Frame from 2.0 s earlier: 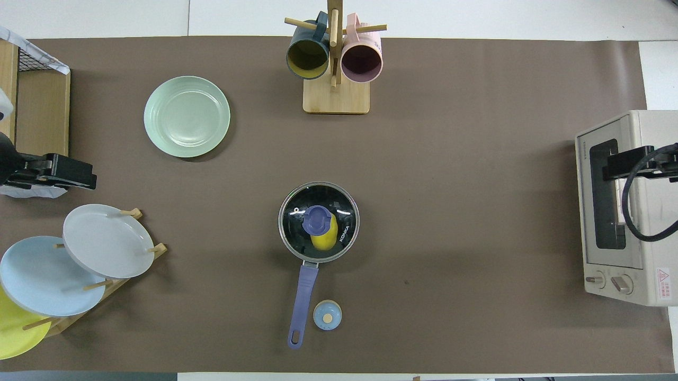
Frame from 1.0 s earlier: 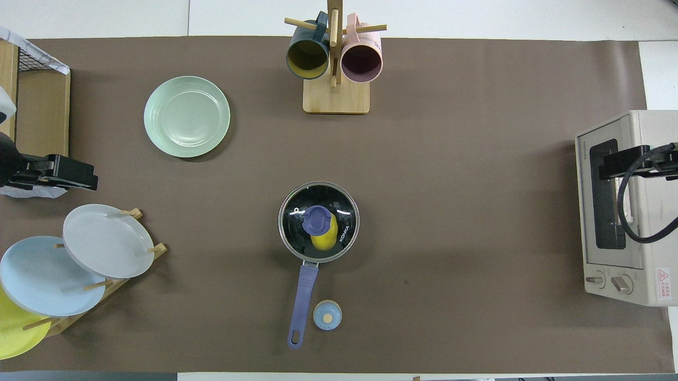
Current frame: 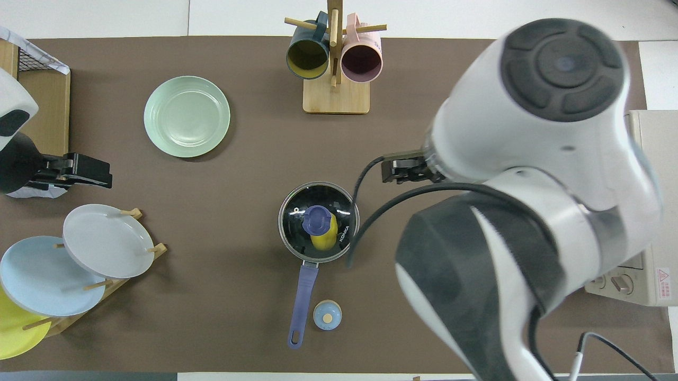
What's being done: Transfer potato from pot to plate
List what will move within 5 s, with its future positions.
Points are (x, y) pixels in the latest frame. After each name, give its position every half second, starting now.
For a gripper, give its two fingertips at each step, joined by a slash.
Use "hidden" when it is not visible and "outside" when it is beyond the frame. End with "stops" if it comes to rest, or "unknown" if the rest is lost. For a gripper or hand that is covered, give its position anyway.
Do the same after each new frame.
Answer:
glass lid with blue knob: (319, 221) (319, 221) (319, 221) (319, 221) (319, 221) (319, 221) hidden hidden hidden hidden (350, 200)
robot's right gripper: (466, 169)/(409, 174) (376, 184)/(323, 188) (350, 186)/(302, 191) (335, 194)/(292, 202) (338, 199)/(296, 208) (340, 203)/(299, 212) (336, 208)/(298, 218) (334, 210)/(302, 218) (331, 209)/(304, 216) (331, 209)/(304, 215) (365, 181)/(338, 190)

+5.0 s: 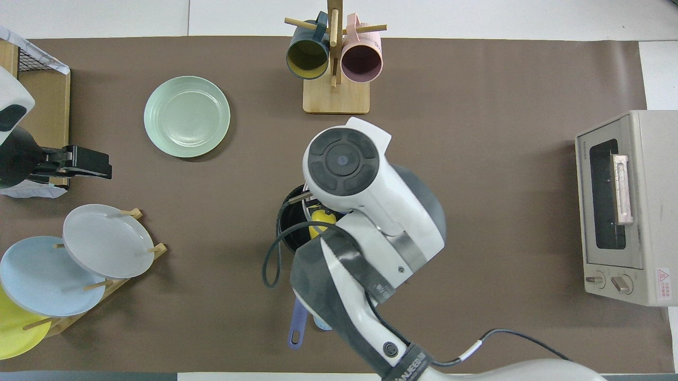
glass lid with blue knob: (341, 204) (447, 150) (482, 149) stops
yellow potato: (323, 230) (323, 230) (323, 230) (323, 230) (323, 230) (323, 230) (323, 230) (323, 230) (321, 231) (320, 228) (250, 172)
robot's left gripper: (105, 171)/(46, 174) (160, 178)/(103, 183) (267, 203)/(217, 211) (328, 217)/(286, 222) (334, 217)/(295, 222) (333, 219)/(295, 223) (333, 220)/(295, 223) (334, 220)/(297, 223) (328, 220)/(304, 222) (328, 214)/(302, 216) (262, 155)/(233, 162)
robot's right gripper: (358, 186)/(330, 195) (462, 134)/(435, 144) (506, 139)/(481, 146) (499, 137)/(475, 143) (509, 132)/(473, 142) (574, 137)/(528, 146) (624, 152)/(567, 158) (654, 168)/(594, 170) (667, 170)/(607, 170) (660, 172)/(601, 171) (658, 172)/(600, 172)

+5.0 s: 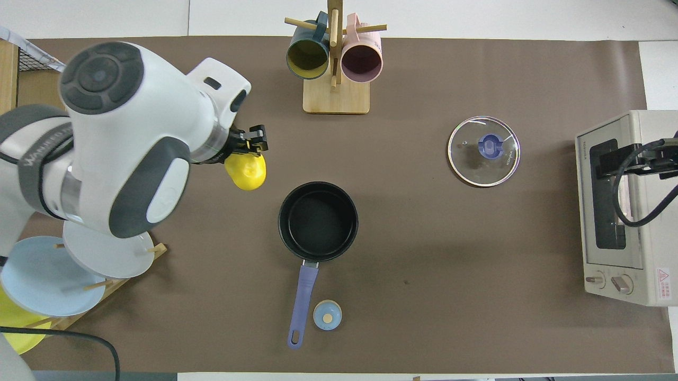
yellow potato: (246, 168) (169, 118) (172, 104) (178, 107) (184, 105) stops
robot's left gripper: (255, 150)/(226, 157) (160, 100)/(133, 104) (181, 92)/(158, 94) (187, 97)/(161, 98) (182, 89)/(143, 90) (112, 86)/(62, 92) (81, 138)/(23, 145) (97, 166)/(41, 172) stops

